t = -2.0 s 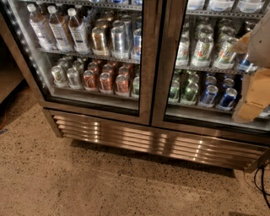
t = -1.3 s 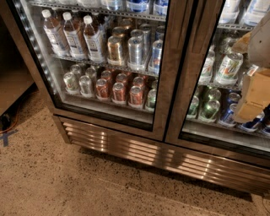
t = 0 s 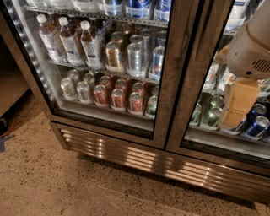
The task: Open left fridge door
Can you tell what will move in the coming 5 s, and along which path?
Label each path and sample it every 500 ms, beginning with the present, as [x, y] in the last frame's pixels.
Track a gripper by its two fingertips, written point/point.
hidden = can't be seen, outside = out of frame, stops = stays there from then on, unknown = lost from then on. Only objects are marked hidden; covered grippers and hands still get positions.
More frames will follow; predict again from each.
yellow two-finger gripper: [215, 59]/[222, 127] [206, 68]/[214, 133] [208, 72]/[221, 134] [210, 73]/[230, 132] [204, 72]/[229, 129] [196, 72]/[224, 129] [178, 74]/[211, 133] [164, 76]/[200, 137] [164, 75]/[199, 136] [173, 74]/[199, 138] [181, 70]/[191, 136]

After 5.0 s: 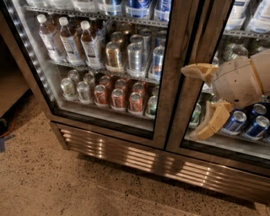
yellow two-finger gripper: [181, 70]/[191, 136] [180, 70]/[191, 136] [178, 73]/[196, 136] [182, 73]/[195, 136] [185, 74]/[193, 137] [188, 74]/[191, 137] [189, 74]/[189, 137] [196, 61]/[194, 130] [197, 42]/[194, 111] [197, 28]/[193, 94] [196, 28]/[193, 93]

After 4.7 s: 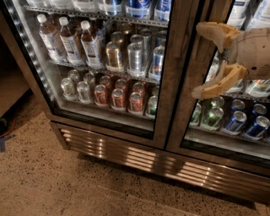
steel-framed glass fridge door: [100, 65] [100, 65] [100, 65] [100, 65] [119, 66] [138, 66] [138, 66] [138, 66] [136, 67] [131, 67] [120, 69]
yellow two-finger gripper: [197, 28]/[193, 94] [195, 28]/[192, 93] [195, 28]/[190, 91] [197, 28]/[187, 89] [215, 24]/[186, 87] [232, 21]/[186, 81] [232, 21]/[181, 65] [232, 21]/[188, 53] [209, 29]/[187, 50] [189, 36]/[185, 50] [184, 44]/[183, 50]

